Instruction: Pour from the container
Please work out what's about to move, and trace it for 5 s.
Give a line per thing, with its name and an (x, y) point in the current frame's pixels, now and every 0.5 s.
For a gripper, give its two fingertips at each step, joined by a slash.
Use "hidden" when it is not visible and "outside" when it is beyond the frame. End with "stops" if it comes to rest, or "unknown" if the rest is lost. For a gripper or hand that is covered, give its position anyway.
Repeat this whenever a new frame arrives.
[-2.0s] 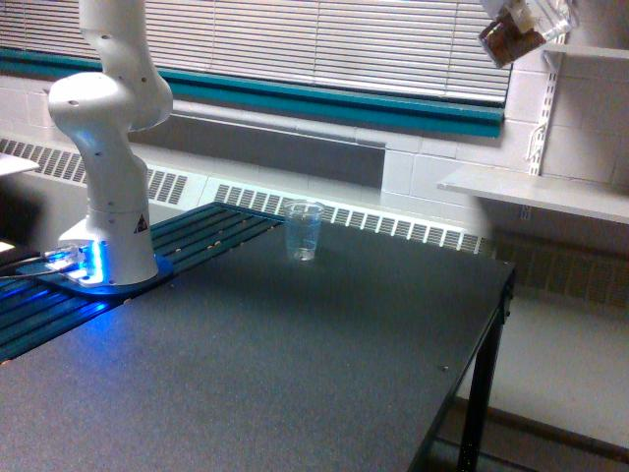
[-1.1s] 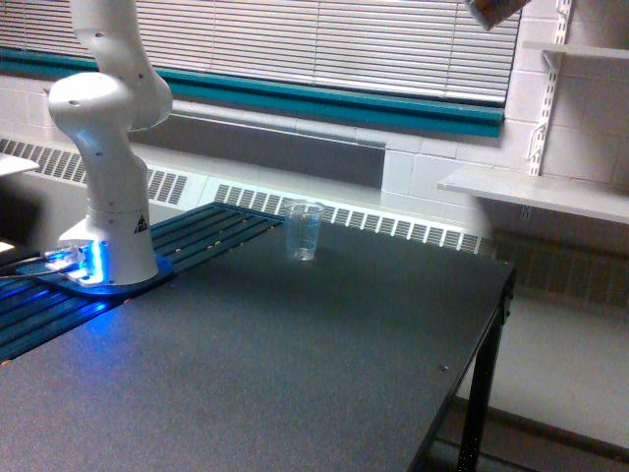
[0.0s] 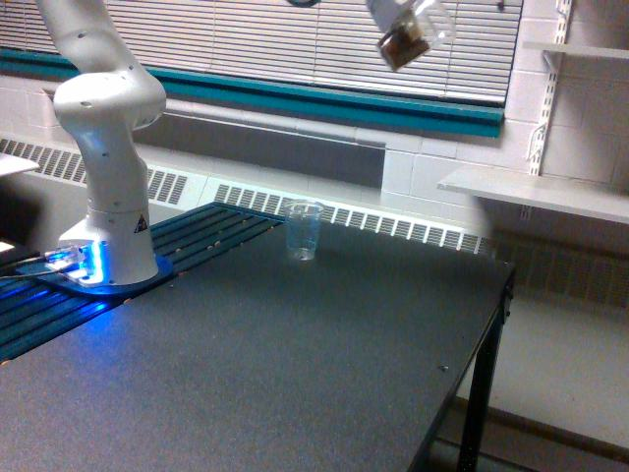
clear plastic cup: (417, 33) (386, 61) (370, 77) (352, 83) (334, 89) (316, 95) (324, 102) (333, 103) (334, 105) (321, 107) (316, 115)
pile of brown almonds: (403, 46) (372, 74) (357, 88) (339, 94) (321, 100) (304, 105) (311, 111) (320, 112) (322, 113) (309, 115) (304, 123)
gripper: (414, 46)/(413, 46) (382, 73)/(382, 74) (368, 86)/(367, 86) (356, 91)/(355, 92) (327, 96)/(327, 97) (314, 103)/(315, 104) (322, 111)/(323, 111) (331, 112)/(333, 112) (334, 113)/(336, 113) (318, 112)/(319, 112) (314, 123)/(315, 123)

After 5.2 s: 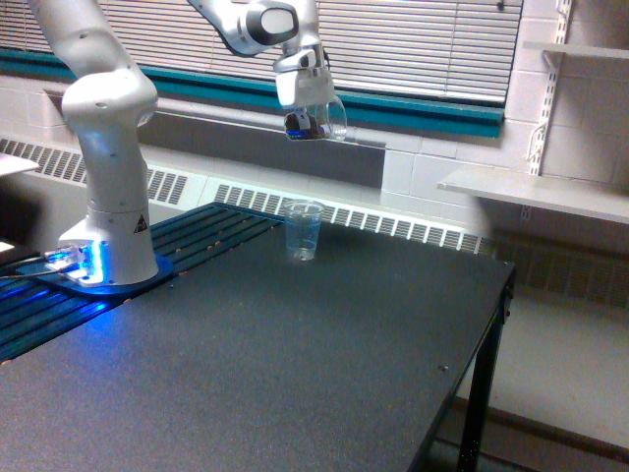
clear plastic cup: (316, 120) (316, 126) (313, 138) (311, 136) (308, 146) (304, 155) (304, 155) (304, 153) (303, 154) (300, 159) (299, 162)
pile of brown almonds: (305, 127) (306, 132) (302, 142) (300, 140) (301, 150) (302, 161) (303, 163) (303, 162) (302, 163) (300, 168) (300, 173)
gripper: (314, 128)/(315, 128) (313, 133)/(315, 132) (309, 143)/(312, 143) (307, 141)/(309, 141) (302, 150)/(305, 149) (298, 160)/(301, 159) (298, 158)/(300, 158) (299, 154)/(302, 154) (297, 157)/(300, 156) (294, 162)/(297, 161) (292, 165)/(295, 164)

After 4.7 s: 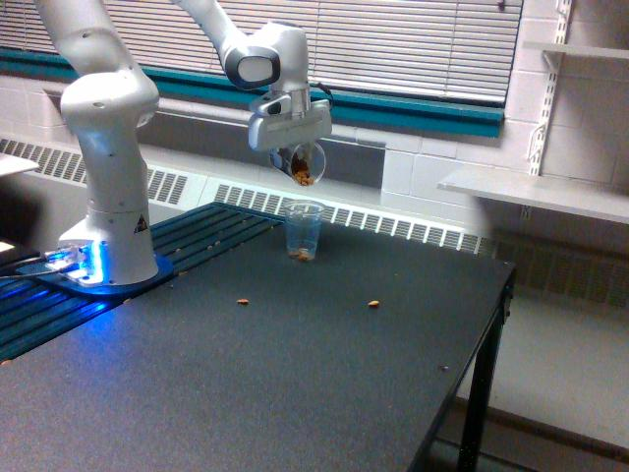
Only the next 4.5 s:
clear plastic cup: (299, 161) (299, 162) (300, 163) (300, 164) (301, 165) (302, 167) (303, 168) (305, 170) (308, 171) (311, 172)
pile of brown almonds: (299, 170) (301, 175) (304, 186) (305, 219) (305, 244) stops
gripper: (293, 163)/(296, 163) (293, 165)/(296, 164) (294, 165)/(297, 164) (294, 167)/(297, 166) (295, 167)/(298, 166) (296, 169)/(298, 168) (296, 170)/(298, 169) (297, 171)/(300, 170) (299, 173)/(302, 171) (302, 173)/(305, 172)

